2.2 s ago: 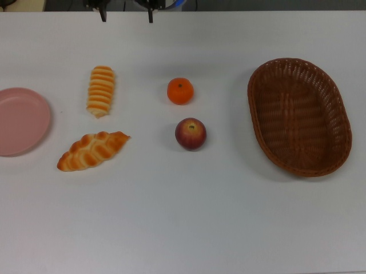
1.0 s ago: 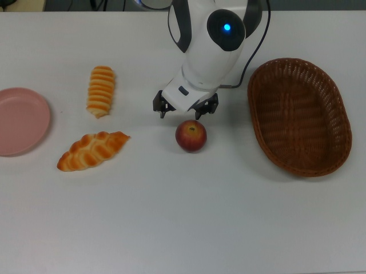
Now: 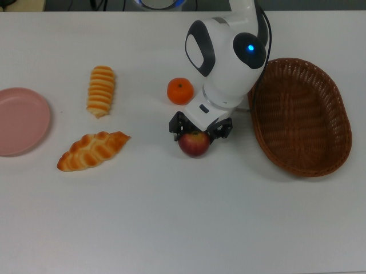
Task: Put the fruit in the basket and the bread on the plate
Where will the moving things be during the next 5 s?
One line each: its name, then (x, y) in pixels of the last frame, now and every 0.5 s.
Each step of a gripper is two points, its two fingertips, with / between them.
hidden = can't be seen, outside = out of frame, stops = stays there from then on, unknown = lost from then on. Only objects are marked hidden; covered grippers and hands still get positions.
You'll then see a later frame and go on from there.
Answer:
red apple: (194, 141) (203, 143) (244, 119) (285, 97) (287, 104) (292, 106) stops
large braided bread: (93, 151) (93, 151) (93, 151) (93, 151) (93, 151) (93, 151) (93, 151) (93, 151) (92, 152) (89, 154) (81, 154)
gripper: (178, 139)/(209, 142) (179, 149)/(208, 152) (220, 118)/(251, 120) (275, 88)/(305, 88) (271, 88)/(303, 89) (171, 93)/(206, 108) (89, 92)/(112, 118) (82, 116)/(96, 142) (84, 137)/(98, 162) (88, 146)/(96, 159) (80, 151)/(83, 158)

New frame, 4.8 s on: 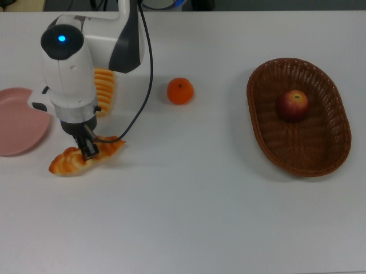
large braided bread: (86, 156) (41, 136) (16, 126) (20, 130) stops
gripper: (85, 152)/(89, 159) (49, 138)/(52, 145) (10, 122)/(11, 128) (14, 120)/(18, 136) (4, 105)/(14, 131) (56, 85)/(83, 103) (114, 84)/(149, 94) (158, 92)/(190, 97) (168, 94)/(199, 99) (167, 94)/(197, 98) (165, 92)/(190, 96)

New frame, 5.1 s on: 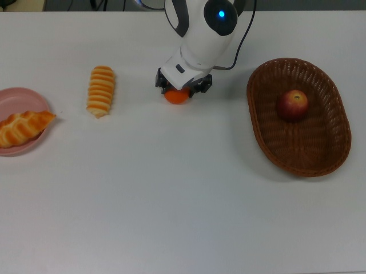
red apple: (292, 106) (292, 106) (292, 106) (293, 106) (297, 107) (299, 109) stops
orange tangerine: (177, 91) (183, 93) (221, 88) (265, 89) (274, 89) (287, 84) (292, 83) stops
small striped bread roll: (101, 91) (101, 91) (101, 91) (101, 91) (101, 91) (101, 91) (101, 91) (101, 91) (101, 91) (99, 93) (84, 96)
gripper: (165, 92)/(189, 95) (162, 97)/(188, 101) (209, 85)/(237, 91) (251, 88)/(278, 94) (258, 89)/(291, 99) (169, 86)/(204, 97) (94, 72)/(128, 81) (82, 83)/(114, 88) (81, 83)/(113, 87) (82, 88)/(111, 90) (86, 95)/(98, 97)

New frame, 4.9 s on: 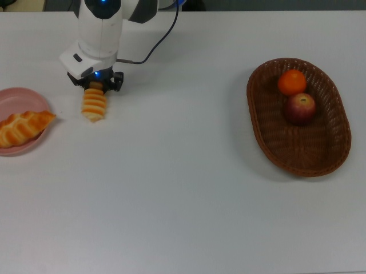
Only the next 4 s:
small striped bread roll: (95, 96) (57, 97) (10, 95) (9, 106) (5, 105) stops
gripper: (87, 92)/(103, 94) (53, 90)/(62, 93) (7, 90)/(14, 95) (1, 102)/(12, 109) outside/(6, 107) (16, 57)/(50, 72) (62, 16)/(104, 20) (85, 18)/(127, 17) (88, 20)/(129, 18)

